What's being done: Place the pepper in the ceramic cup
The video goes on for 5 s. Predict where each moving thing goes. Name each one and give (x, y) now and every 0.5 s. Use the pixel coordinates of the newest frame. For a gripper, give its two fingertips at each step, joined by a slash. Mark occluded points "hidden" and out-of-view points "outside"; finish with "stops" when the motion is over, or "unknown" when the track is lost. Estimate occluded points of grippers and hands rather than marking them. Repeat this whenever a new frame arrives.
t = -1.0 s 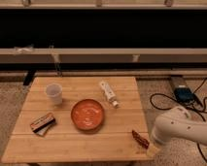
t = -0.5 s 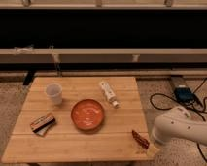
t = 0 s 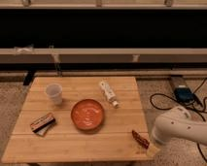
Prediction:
dark red dried pepper: (142, 140) (142, 140) (142, 140) (142, 140) (142, 140) (142, 140) (142, 139) (137, 133) (122, 123) (102, 115) (99, 114)
robot's right gripper: (149, 154)/(155, 131) (149, 154)/(155, 131) (149, 154)/(155, 131) (148, 154)/(155, 132) (137, 149)/(144, 128) (133, 147)/(141, 128) (135, 141)/(139, 133) (133, 132)/(133, 131) (118, 123)/(119, 121) (98, 116)/(98, 115) (95, 116)/(95, 114)

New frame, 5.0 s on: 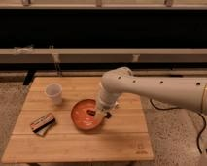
dark red dried pepper: (99, 114) (99, 113) (88, 100) (76, 91) (63, 87) (55, 85) (49, 86) (45, 87) (44, 88) (45, 89) (49, 91)
robot's right gripper: (95, 116)/(95, 114) (95, 114)/(95, 113) (84, 101)/(84, 100) (71, 92)/(71, 91) (59, 88)/(59, 87) (51, 87)/(51, 86) (45, 88)/(44, 87) (43, 89)/(42, 88) (41, 92)/(40, 87) (43, 99)/(39, 84) (46, 100)/(42, 82)

